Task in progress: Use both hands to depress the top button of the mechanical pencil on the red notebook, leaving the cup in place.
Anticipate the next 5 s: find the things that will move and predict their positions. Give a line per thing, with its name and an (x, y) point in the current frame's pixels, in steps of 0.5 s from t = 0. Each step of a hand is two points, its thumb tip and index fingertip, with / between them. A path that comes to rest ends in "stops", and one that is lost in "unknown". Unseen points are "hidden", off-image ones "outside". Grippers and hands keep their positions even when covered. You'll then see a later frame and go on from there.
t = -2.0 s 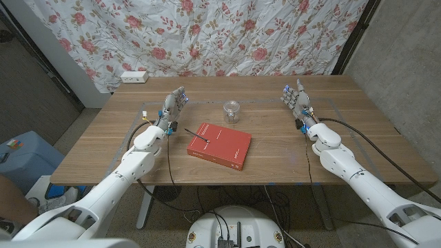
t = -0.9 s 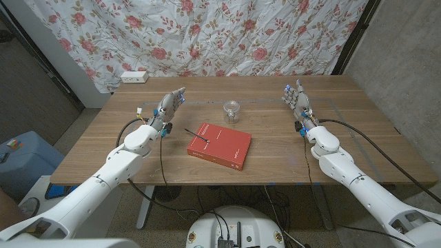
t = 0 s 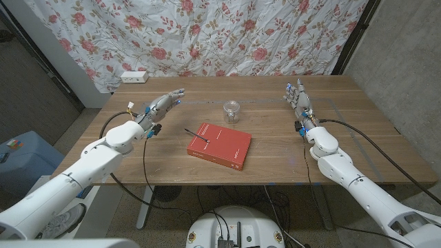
left robot hand: (184, 95)/(185, 90) (187, 96)/(187, 90) (189, 103)/(190, 93) (188, 109)/(191, 98) (186, 116)/(192, 103) (183, 119)/(192, 107) (182, 123)/(192, 110) (182, 126)/(192, 114) (183, 129)/(194, 117) (187, 132)/(197, 121) (189, 136)/(199, 127)
right robot hand: (299, 79)/(288, 85) (300, 79)/(289, 85) (302, 79)/(291, 86) (303, 80)/(293, 88) (305, 82)/(294, 90) (305, 83)/(295, 91) (306, 84)/(296, 92) (308, 84)/(297, 92) stops

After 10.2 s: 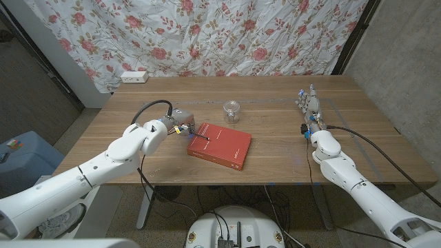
black mechanical pencil: (197, 134) (197, 134) (196, 133) (196, 130) (199, 126) (203, 122) (207, 118) (212, 113) (217, 110) (222, 108) (226, 108)
left robot hand: (189, 134)/(193, 132) (189, 134)/(192, 132) (187, 132)/(192, 130) (188, 129)/(192, 127) (191, 125)/(194, 123) (194, 122)/(197, 120) (198, 119)/(201, 116) (203, 116)/(206, 113) (207, 113)/(210, 110) (212, 113)/(214, 109) (216, 113)/(218, 108)
right robot hand: (311, 84)/(300, 91) (311, 84)/(300, 91) (312, 85)/(300, 92) (313, 83)/(301, 90) (311, 81)/(300, 87) (310, 79)/(299, 84) (306, 77)/(296, 82) (303, 75)/(294, 79) (299, 75)/(291, 77) (295, 77)/(289, 75) (289, 81)/(287, 73)

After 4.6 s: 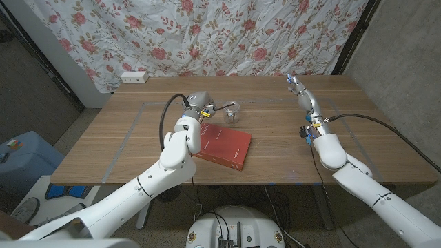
black mechanical pencil: (223, 108) (227, 107) (230, 107) (233, 105) (236, 104) stops
left robot hand: (213, 113)/(215, 109) (217, 113)/(219, 108) (220, 113)/(223, 107) (223, 112)/(225, 107) (227, 111)/(228, 106) (229, 111)/(229, 105) stops
right robot hand: (294, 78)/(288, 75) (288, 81)/(287, 73) (280, 85)/(283, 74) (276, 89)/(279, 78) (272, 94)/(274, 81) (268, 99)/(269, 85) (265, 102)/(265, 88) (262, 104)/(261, 90) (258, 106)/(257, 91) (256, 107)/(254, 93) (253, 108)/(252, 95)

